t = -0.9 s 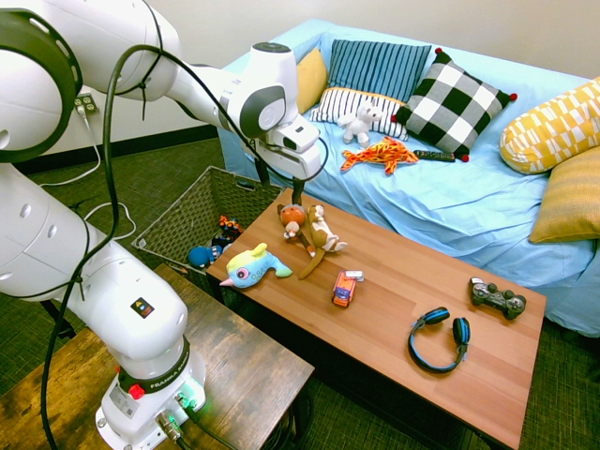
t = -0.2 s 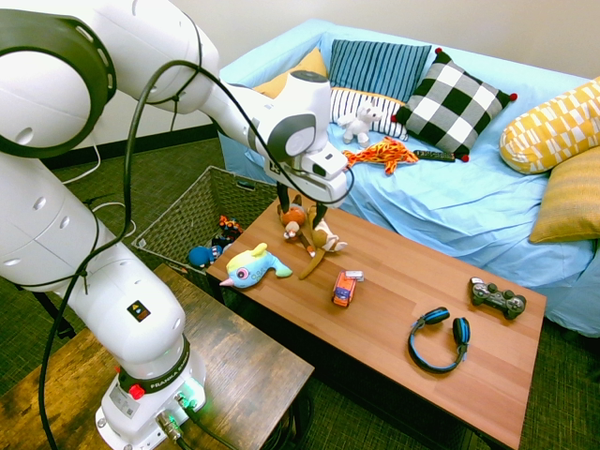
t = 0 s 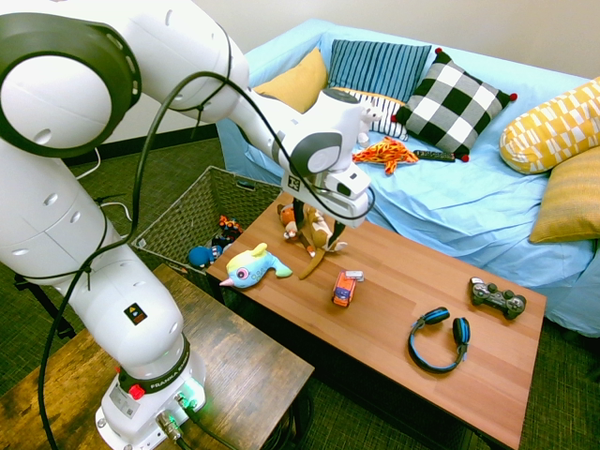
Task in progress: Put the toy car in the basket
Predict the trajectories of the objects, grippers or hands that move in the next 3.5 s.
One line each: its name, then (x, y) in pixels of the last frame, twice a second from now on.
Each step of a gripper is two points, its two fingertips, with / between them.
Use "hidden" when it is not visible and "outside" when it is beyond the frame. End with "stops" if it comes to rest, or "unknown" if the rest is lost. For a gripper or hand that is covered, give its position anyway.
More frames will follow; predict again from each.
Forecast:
orange toy car: (345, 288) (345, 288) (345, 288) (345, 288) (346, 288) (346, 283) (287, 216) (198, 187)
gripper: (332, 244)/(305, 228) (362, 278)/(334, 262) (360, 289)/(335, 274) (361, 291)/(336, 277) (359, 290)/(337, 278) (357, 284)/(343, 276) (309, 224)/(295, 219) (205, 178)/(191, 176)

